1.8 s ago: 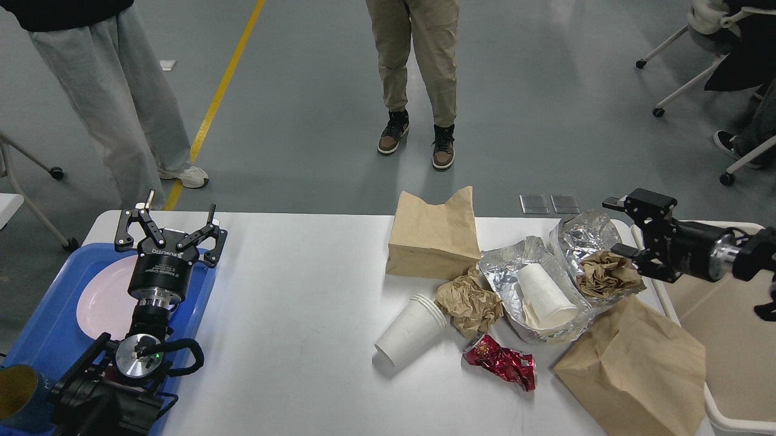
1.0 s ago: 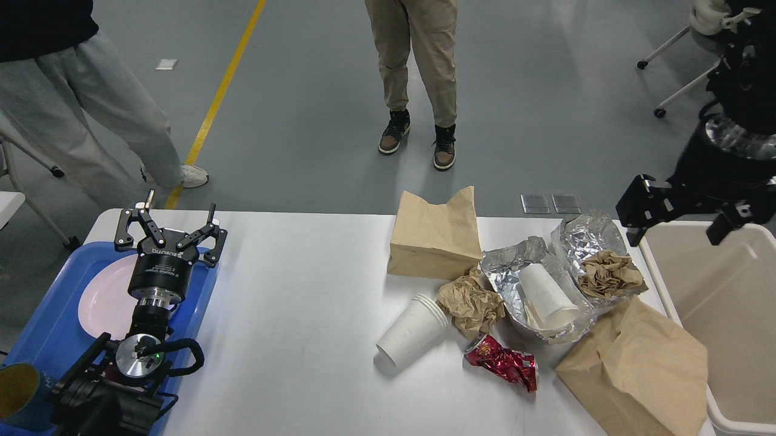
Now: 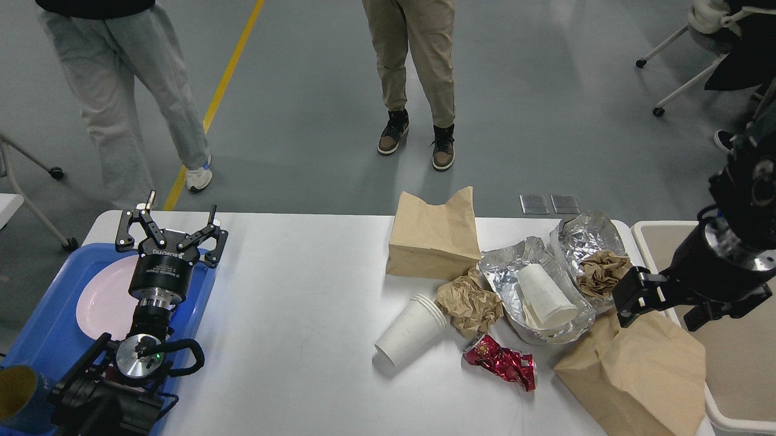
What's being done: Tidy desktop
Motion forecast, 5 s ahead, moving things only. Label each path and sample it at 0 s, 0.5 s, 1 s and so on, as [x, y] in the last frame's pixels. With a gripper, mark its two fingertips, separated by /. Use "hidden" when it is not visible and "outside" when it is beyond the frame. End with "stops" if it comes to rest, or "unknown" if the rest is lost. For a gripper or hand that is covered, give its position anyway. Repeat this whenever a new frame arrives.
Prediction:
large flat brown paper bag: [633, 369] [633, 369] [633, 373] [633, 376] [633, 381] [634, 388] [665, 382] [722, 324] [748, 311] [749, 317] [748, 325]
robot's right gripper: [629, 323]/[692, 324] [587, 341]/[639, 350] [570, 370]/[616, 376] [577, 378]/[603, 380] [594, 386]/[594, 386] [594, 395]/[594, 395] [626, 383]/[626, 383] [681, 310]/[681, 310] [737, 296]/[737, 296] [724, 317]/[724, 317] [712, 333]/[771, 352]

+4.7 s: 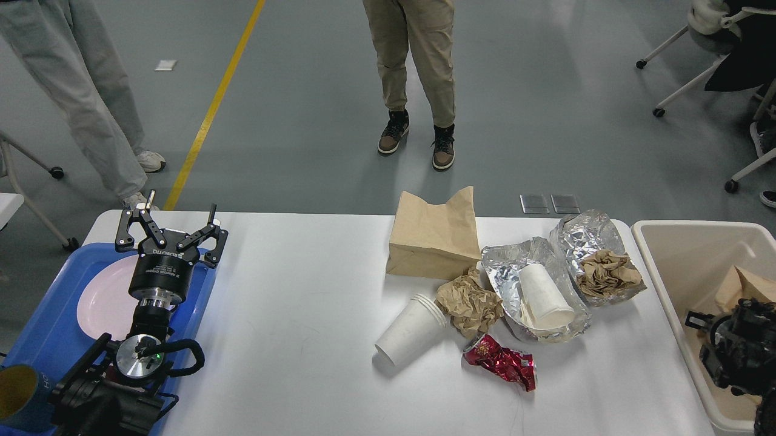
large flat brown paper bag: [746, 322] [749, 327] [735, 359] [708, 373] [708, 373] [708, 373] hidden hidden hidden hidden [708, 373]
folded brown paper bag: [434, 235] [434, 235] [434, 235] [434, 235] [434, 235] [434, 235] [434, 235] [434, 235] [436, 234] [445, 230] [441, 217]
robot's right gripper: [726, 325]/[726, 325] [714, 319]/[773, 338] [715, 317]/[773, 336] [713, 293]/outside [646, 269]/[718, 255] [550, 234]/[615, 218] [453, 258]/[490, 222] [439, 263]/[469, 230] [449, 259]/[466, 242] [463, 252]/[463, 252] [455, 229]/[455, 229]

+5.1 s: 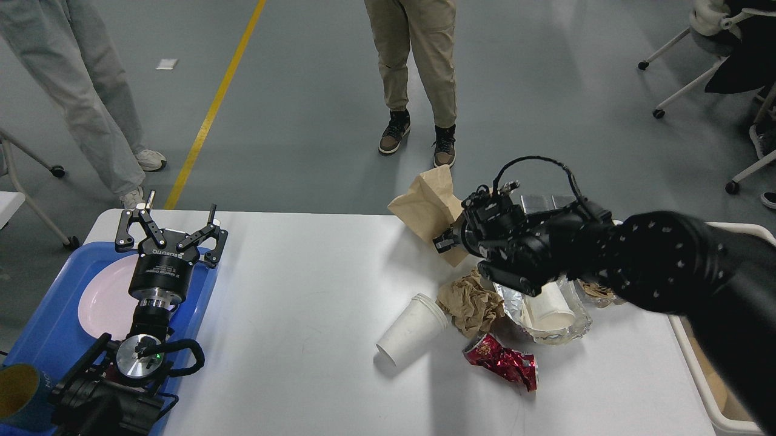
folded brown paper bag: [440, 216] [524, 177] [654, 223] [726, 267] [749, 344] [741, 361] [735, 360] [729, 366] [723, 372] [718, 378] [718, 378]
robot's right gripper: [459, 226]/[459, 226] [547, 180]/[547, 180] [685, 226]/[685, 226] outside [772, 354]/[772, 354] [744, 386]/[744, 386] [720, 370]/outside [727, 361]/outside [733, 317]/outside [690, 299]/[768, 301] [614, 259]/[688, 255]

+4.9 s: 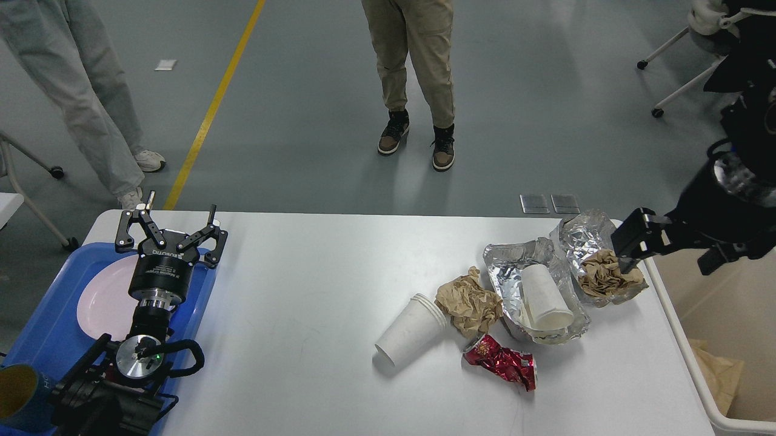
wide aluminium foil tray: [536, 291] [536, 291] [536, 291] [536, 291] [536, 291] [535, 291] [530, 295] [527, 286] [575, 234] [677, 229] [736, 294]
squashed white paper cup: [546, 297] [546, 297] [546, 297] [546, 297] [546, 297] [545, 297] [538, 299] [528, 293] [572, 245] [670, 237] [734, 305]
robot's right gripper: [628, 267]/[703, 265] [609, 251]/[681, 246] [536, 320]/[588, 315] [527, 323]/[574, 343] [535, 314]/[566, 353] [544, 336]/[559, 356] [550, 345]/[550, 345] [548, 338]/[548, 338] [594, 276]/[594, 276] [705, 285]/[705, 285] outside

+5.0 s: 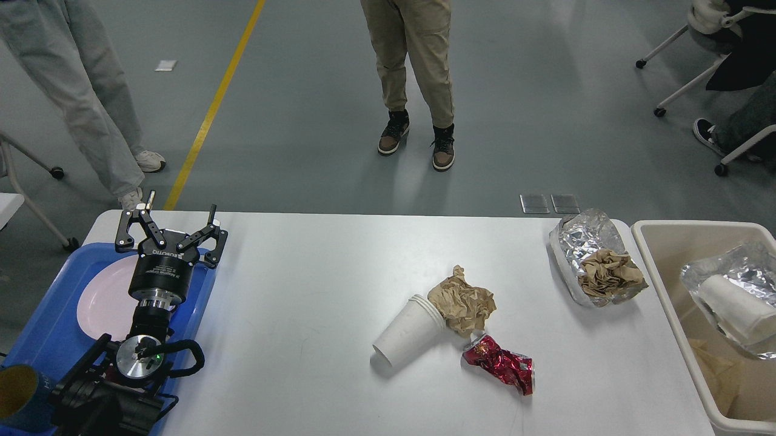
wide aluminium foil tray: [740, 299] [732, 330] [718, 335] [703, 339] [694, 336] [692, 334] [692, 334] [692, 334] [692, 334] hidden hidden
squashed white paper cup: [738, 310] [723, 334] hidden hidden hidden hidden hidden hidden hidden hidden hidden
robot's right gripper: outside outside [739, 369]/outside [734, 366]/outside [751, 303]/outside [658, 225]/[737, 211] [597, 230]/[668, 215] [581, 222]/[640, 214] [541, 262]/[588, 258] [541, 275]/[587, 271] [561, 282]/[561, 282]

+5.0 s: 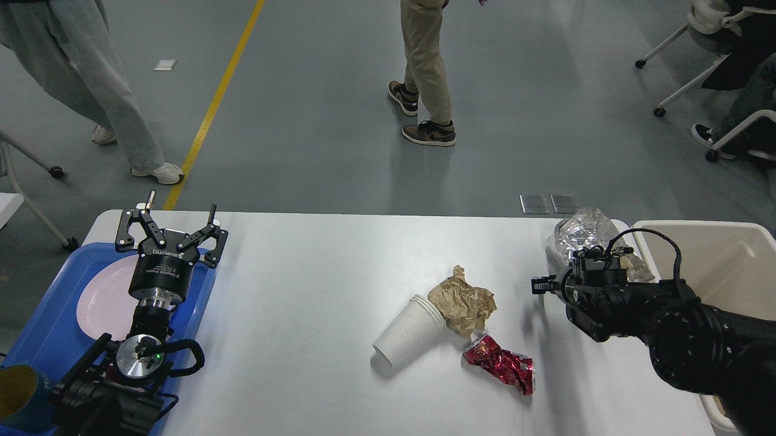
crinkled aluminium foil tray: [597, 254] [587, 259] [624, 277] [686, 258] [729, 280] [769, 309] [755, 338] [748, 358] [727, 378] [724, 379] [720, 378]
dark crumpled brown napkin: [610, 271] [582, 260] [623, 283] [667, 230] [719, 253] [772, 291] [753, 330] [746, 355] [720, 385] [718, 383] [712, 378]
robot's right gripper: [561, 282]/[561, 282] [556, 288]/[556, 288] [584, 288]/[584, 288] [641, 255]/[641, 255] [731, 256]/[731, 256] [750, 321]/[750, 321] [729, 365]/[729, 365] [709, 370]/[755, 374] [699, 356]/[757, 361] [715, 351]/[775, 357] [740, 304]/outside

